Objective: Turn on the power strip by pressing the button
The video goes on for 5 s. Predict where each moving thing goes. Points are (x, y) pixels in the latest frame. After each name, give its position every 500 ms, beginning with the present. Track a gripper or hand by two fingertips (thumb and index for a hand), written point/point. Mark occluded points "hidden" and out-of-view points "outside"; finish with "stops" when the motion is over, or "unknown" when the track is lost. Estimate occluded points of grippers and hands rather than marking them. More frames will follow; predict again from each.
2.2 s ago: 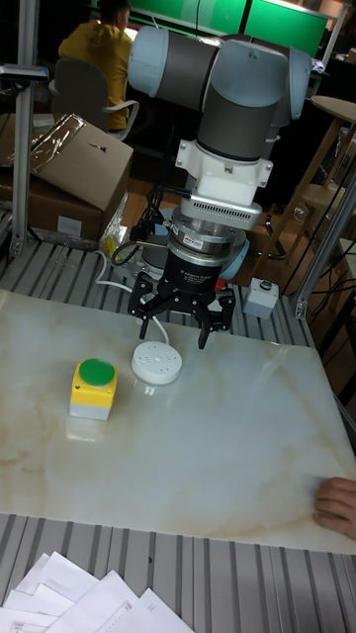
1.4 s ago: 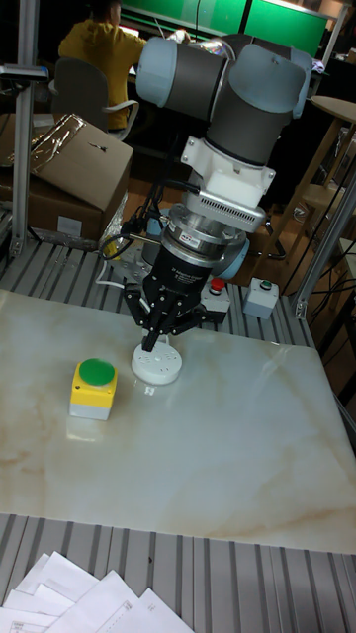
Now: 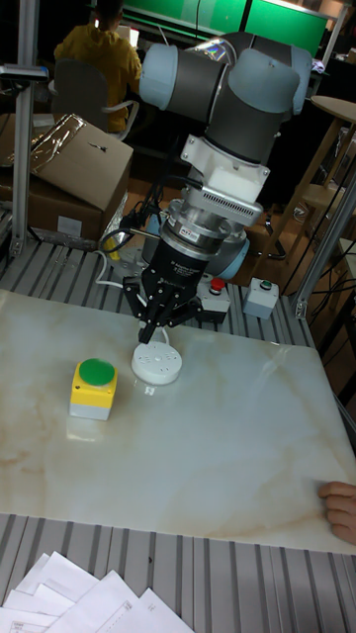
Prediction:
round white power strip: (157, 363) (157, 363) (157, 363) (157, 363) (157, 363) (155, 372) (146, 409) stops
black two-finger gripper: (141, 341)/(146, 343) (142, 335)/(146, 337) (143, 335)/(147, 337) (145, 338)/(149, 338) (148, 339)/(152, 340) (155, 337)/(159, 338) (153, 334)/(157, 334) (152, 337)/(156, 337) (151, 347)/(155, 346) (149, 368)/(152, 367) (145, 380)/(148, 379)
hand on the left: outside outside outside outside outside (203, 382)/(180, 342) (191, 419)/(167, 387) (276, 428)/(267, 413) (311, 432)/(308, 424) (313, 433)/(312, 424) (306, 429)/(305, 420)

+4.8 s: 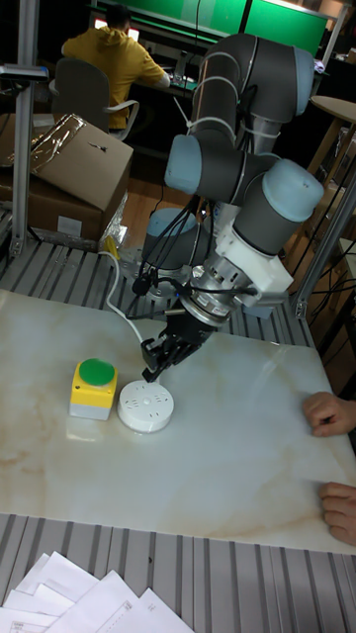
round white power strip: (146, 407) (146, 407) (146, 407) (158, 408) (160, 406) (156, 404) (155, 405) (153, 406) (153, 407) (155, 407) (156, 408)
black two-finger gripper: (147, 380)/(151, 380) (138, 377)/(141, 376) (137, 380)/(140, 379) (145, 390)/(148, 389) (157, 397)/(160, 396) (160, 400)/(163, 399) (157, 401)/(159, 400) (153, 402)/(156, 401) (151, 402)/(154, 401) (159, 395)/(162, 394) (163, 387)/(166, 386)
hand on the left: (314, 433)/(315, 424) (280, 419)/(276, 409) (199, 403)/(175, 384) (179, 391)/(164, 380) (181, 387)/(169, 379) (181, 388)/(169, 378) (179, 389)/(167, 379) (177, 390)/(166, 380) (176, 390)/(165, 380) (176, 390)/(164, 380) (175, 389)/(163, 381)
hand on the right: (341, 492)/(320, 494) (341, 492)/(320, 494) (341, 492)/(321, 494) (334, 436)/(317, 437) (311, 397)/(295, 400) (297, 391)/(281, 395) stops

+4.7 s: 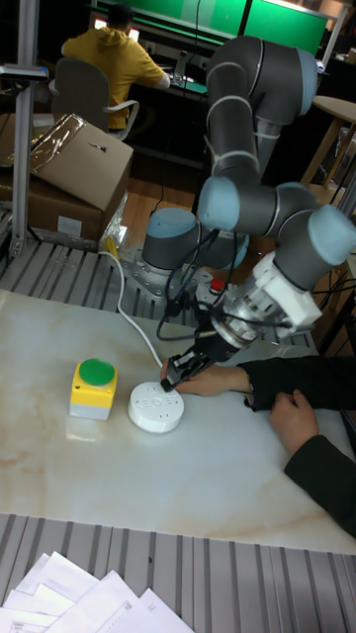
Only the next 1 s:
black two-finger gripper: (165, 390)/(168, 389) (162, 384)/(165, 384) (157, 378)/(161, 377)

